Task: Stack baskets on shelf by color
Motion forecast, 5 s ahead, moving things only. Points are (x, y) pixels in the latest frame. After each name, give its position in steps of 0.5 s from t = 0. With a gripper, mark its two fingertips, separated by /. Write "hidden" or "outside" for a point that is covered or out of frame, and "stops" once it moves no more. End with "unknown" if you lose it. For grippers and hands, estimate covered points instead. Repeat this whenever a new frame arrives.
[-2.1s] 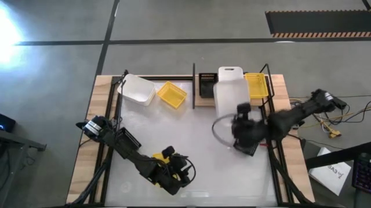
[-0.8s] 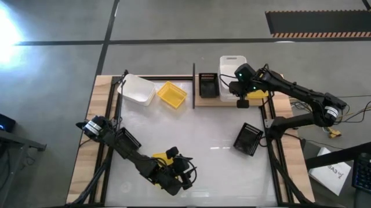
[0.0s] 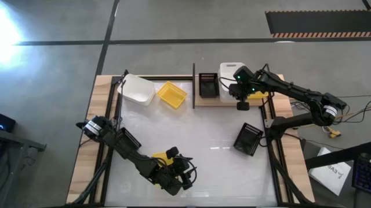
yellow plastic basket: (165, 168) (165, 168) (165, 168) (165, 168) (165, 168) (165, 168) (165, 168) (181, 161) (205, 149) (207, 148) (208, 147)
robot's left gripper: (193, 159)/(197, 166) (193, 158)/(197, 166) (193, 158)/(197, 166) (193, 155)/(197, 163) (193, 168)/(194, 177) (169, 188)/(170, 197) (170, 180)/(171, 183) (188, 174)/(188, 174) (212, 160)/(212, 160) (215, 157)/(216, 164) (200, 153)/(203, 164)
robot's right gripper: (233, 95)/(233, 94) (233, 96)/(233, 91) (232, 104)/(232, 100) (238, 131)/(238, 130) (233, 148)/(233, 147) (223, 157)/(223, 156) (224, 173)/(224, 172) (235, 185)/(234, 185) (235, 178)/(235, 177) (228, 172)/(227, 170) (218, 172)/(217, 165)

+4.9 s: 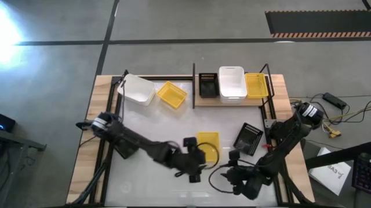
yellow plastic basket: (208, 147) (208, 147) (209, 147) (228, 134) (249, 97) (254, 87) (256, 84) stops
robot's left gripper: (205, 153)/(207, 164) (183, 159)/(188, 168) (189, 164)/(193, 174) (190, 164)/(193, 173) (193, 158)/(197, 168) stops
robot's right gripper: (221, 173)/(220, 167) (208, 166)/(207, 159) (208, 160)/(208, 158) (225, 156)/(225, 156) (246, 109)/(246, 109) (258, 88)/(258, 88) (256, 88)/(256, 88) (254, 89)/(254, 89) (254, 91)/(254, 91) (256, 91)/(257, 87) (251, 95)/(252, 93)

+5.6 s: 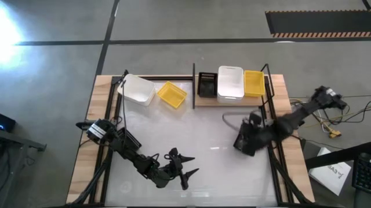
black plastic basket: (248, 139) (248, 139) (248, 139) (249, 139) (248, 136) (248, 136) (220, 139) (210, 89) (209, 78) (209, 82) (210, 85)
robot's right gripper: (239, 134)/(239, 134) (244, 150)/(244, 150) (240, 150)/(241, 144) (240, 152)/(241, 146) (241, 154)/(242, 147) (243, 150)/(242, 149) (225, 160)/(225, 160) (209, 97)/(209, 97) (207, 87)/(207, 87) (207, 90)/(207, 90) (208, 93)/(208, 93)

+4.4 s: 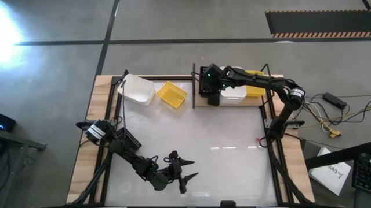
yellow plastic basket: (172, 95) (172, 95) (172, 95) (172, 95) (172, 95) (172, 95) (180, 111) (188, 127) (201, 144) (217, 150) (221, 151)
robot's left gripper: (195, 163)/(198, 172) (195, 161)/(199, 171) (195, 161)/(199, 171) (195, 160)/(198, 169) (187, 126)/(192, 133) (178, 101)/(181, 105) (178, 102)/(181, 107) (177, 119)/(177, 119) (201, 156)/(201, 156) (219, 163)/(219, 164) (220, 161)/(221, 169)
robot's right gripper: (207, 91)/(207, 91) (207, 91)/(207, 91) (208, 95)/(208, 94) (211, 103)/(211, 99) (217, 155)/(216, 153) (214, 172)/(214, 171) (211, 176)/(211, 175) (215, 175)/(215, 174) (229, 176)/(229, 175) (233, 173)/(233, 172) (227, 171)/(226, 168)

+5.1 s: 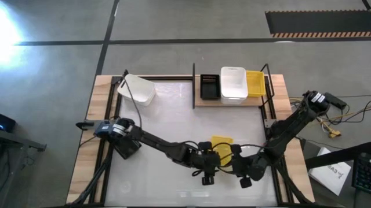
yellow plastic basket: (221, 151) (221, 151) (224, 147) (243, 108) (262, 72) (259, 79) (257, 84) stops
robot's left gripper: (218, 160)/(219, 169) (196, 156)/(199, 164) (194, 161)/(197, 169) (195, 159)/(198, 167) (195, 159)/(199, 166) (195, 159)/(199, 167) (195, 159)/(199, 167) (196, 159)/(199, 167) (197, 158)/(200, 166) (183, 132)/(189, 140) (158, 104)/(163, 108)
robot's right gripper: (226, 171)/(224, 167) (218, 167)/(218, 162) (221, 165)/(221, 165) (241, 115)/(241, 115) (259, 84)/(259, 84) (256, 88)/(256, 88) (255, 91)/(255, 91) (256, 94)/(256, 92) (258, 90)/(260, 87) (239, 116)/(239, 115) (223, 153)/(223, 153)

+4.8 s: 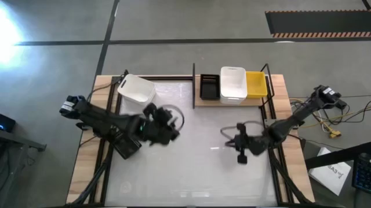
white plastic basket: (137, 90) (137, 90) (137, 89) (145, 99) (164, 119) (196, 143) (217, 149) (219, 150) (219, 150) (219, 150) (225, 130)
robot's left gripper: (172, 111)/(177, 116) (144, 98)/(149, 101) (145, 95)/(153, 99) (151, 106)/(152, 107) (170, 138)/(170, 138) (204, 165)/(204, 165) (218, 166)/(219, 170) (216, 162)/(218, 171) (194, 157)/(197, 164) (191, 160)/(195, 167) (191, 160)/(195, 166)
robot's right gripper: (225, 143)/(225, 142) (221, 161)/(221, 160) (218, 169)/(218, 168) (223, 176)/(223, 175) (233, 176)/(233, 175) (239, 173)/(239, 172) (241, 170)/(241, 169) (235, 186)/(234, 185) (217, 179)/(216, 173) (219, 172)/(218, 166) (224, 157)/(224, 157)

